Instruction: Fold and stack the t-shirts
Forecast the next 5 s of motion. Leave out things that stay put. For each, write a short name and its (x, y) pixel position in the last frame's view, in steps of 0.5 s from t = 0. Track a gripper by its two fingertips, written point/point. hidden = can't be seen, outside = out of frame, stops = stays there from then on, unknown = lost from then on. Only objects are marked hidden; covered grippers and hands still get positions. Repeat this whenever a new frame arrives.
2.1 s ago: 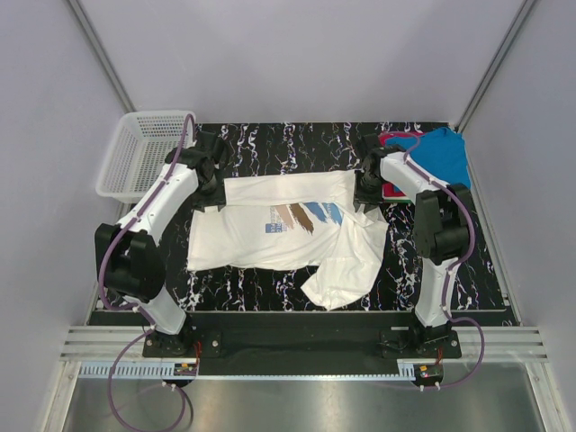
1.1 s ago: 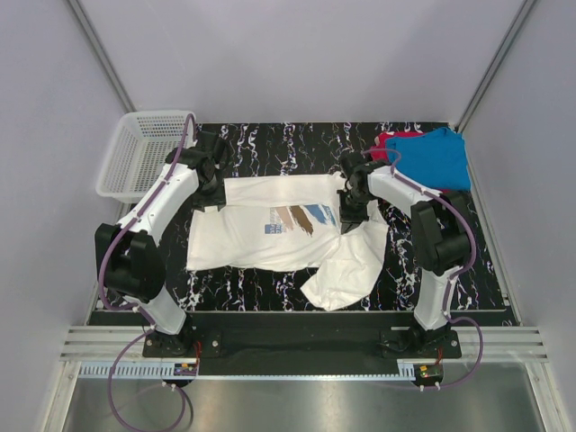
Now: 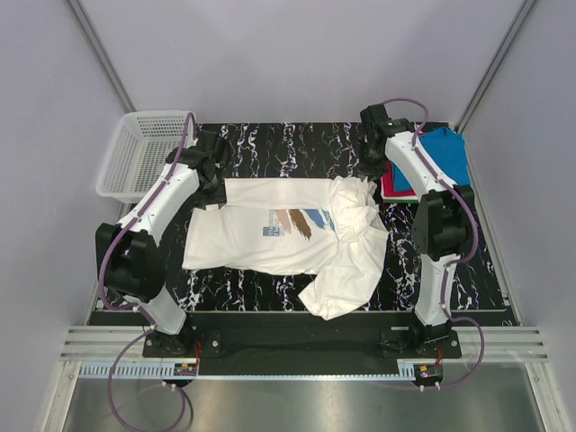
robot's right gripper: (362, 179)/(367, 179) (366, 205)/(377, 205) (367, 206)/(381, 207) (370, 209)/(382, 209) (369, 211)/(381, 212) (368, 212)/(374, 213) (370, 213)/(370, 213) (363, 208)/(363, 208) (349, 214)/(349, 214) (343, 221)/(349, 221) (350, 221)/(356, 221)

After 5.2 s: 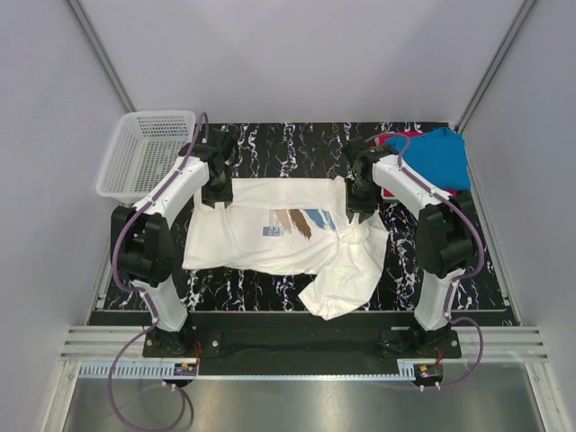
robot's left gripper: (215, 207)/(225, 206) (215, 207)/(225, 206) (216, 209)/(226, 208) (218, 209)/(227, 209) (219, 207)/(229, 206) (219, 206)/(229, 205) (219, 205)/(229, 204) (219, 203)/(228, 202) (221, 187)/(231, 186) (217, 187)/(226, 187) (222, 189)/(222, 189)
robot's right gripper: (350, 221)/(359, 221) (353, 218)/(362, 218) (353, 214)/(360, 214) (355, 213)/(355, 213) (346, 210)/(346, 210) (328, 224)/(328, 224) (323, 236)/(327, 236) (332, 186)/(342, 187) (358, 180)/(366, 181) (362, 182)/(364, 182) (372, 185)/(372, 185)

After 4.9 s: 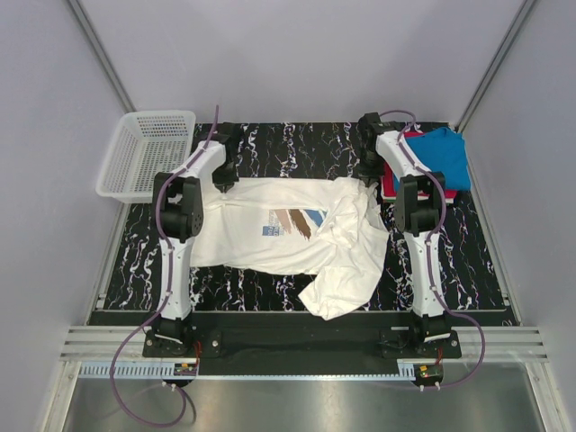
robot's left gripper: (223, 191)/(224, 191) (216, 191)/(216, 191) (215, 191)/(215, 191) (211, 186)/(225, 183) (205, 191)/(219, 188) (196, 219)/(213, 215) (199, 219)/(216, 215) (202, 196)/(217, 193) (200, 207)/(214, 205) (196, 204)/(209, 202) (201, 207)/(202, 207)
robot's right gripper: (368, 185)/(368, 185) (377, 186)/(377, 186) (379, 186)/(379, 186) (380, 181)/(382, 181) (380, 156)/(383, 157) (378, 188)/(381, 189) (366, 198)/(369, 199) (357, 160)/(360, 160) (355, 177)/(358, 177) (356, 180)/(359, 181) (358, 193)/(358, 193)

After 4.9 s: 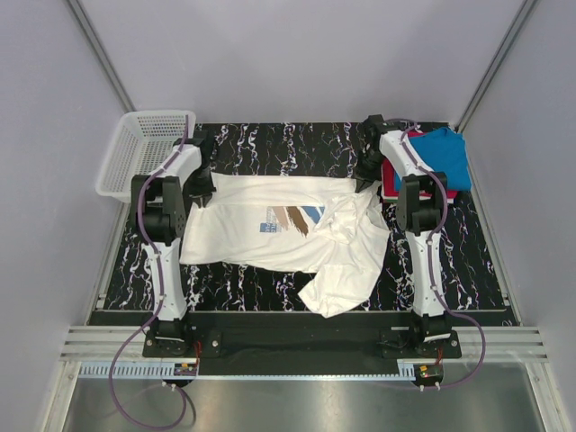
robot's left gripper: (201, 207)/(203, 206) (195, 216)/(204, 214) (196, 216)/(209, 213) (195, 202)/(208, 199) (199, 178)/(212, 175) (207, 184)/(220, 182) (208, 189)/(220, 187) (209, 190)/(218, 189) (206, 189)/(216, 187) (212, 182)/(225, 178) (225, 202)/(240, 200)
robot's right gripper: (358, 191)/(358, 191) (366, 188)/(366, 188) (369, 186)/(369, 186) (379, 155)/(380, 156) (372, 151)/(373, 152) (358, 176)/(358, 176) (363, 188)/(363, 188) (366, 186)/(366, 186) (368, 186)/(369, 186) (368, 171)/(372, 172) (366, 165)/(371, 167)

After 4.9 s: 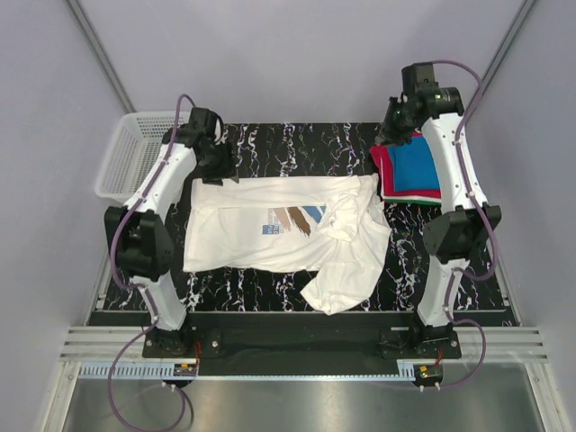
robot's left gripper: (223, 183)/(237, 180) (204, 236)/(221, 232) (196, 265)/(215, 257) (193, 279)/(212, 269) (199, 275)/(215, 262) (191, 282)/(204, 266) (187, 293)/(198, 277) (185, 285)/(196, 269) (183, 278)/(193, 263) (184, 275)/(193, 261) (186, 274)/(194, 263)
robot's right gripper: (375, 141)/(380, 143) (362, 258)/(367, 259) (356, 284)/(364, 287) (352, 299)/(362, 302) (354, 300)/(365, 302) (354, 292)/(365, 294) (355, 288)/(365, 289) stops

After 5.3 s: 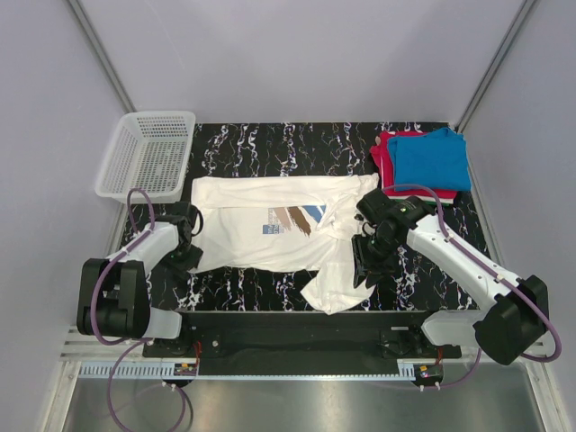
robot's left gripper: (186, 278)/(194, 267) (189, 273)/(192, 270) (189, 273)/(192, 270) (189, 273)/(191, 270) (189, 274)/(191, 272) (188, 274)/(190, 272) (188, 274)/(190, 272) (188, 274)/(190, 271) (189, 272)/(189, 272) (190, 264)/(190, 264) (184, 239)/(184, 239)
robot's right gripper: (354, 284)/(365, 284) (355, 283)/(366, 284) (354, 289)/(367, 289) (338, 292)/(353, 294) (330, 301)/(345, 302) (328, 300)/(342, 300) (330, 301)/(340, 301) (339, 298)/(339, 298) (342, 279)/(342, 279) (347, 266)/(347, 266) (369, 234)/(369, 234)

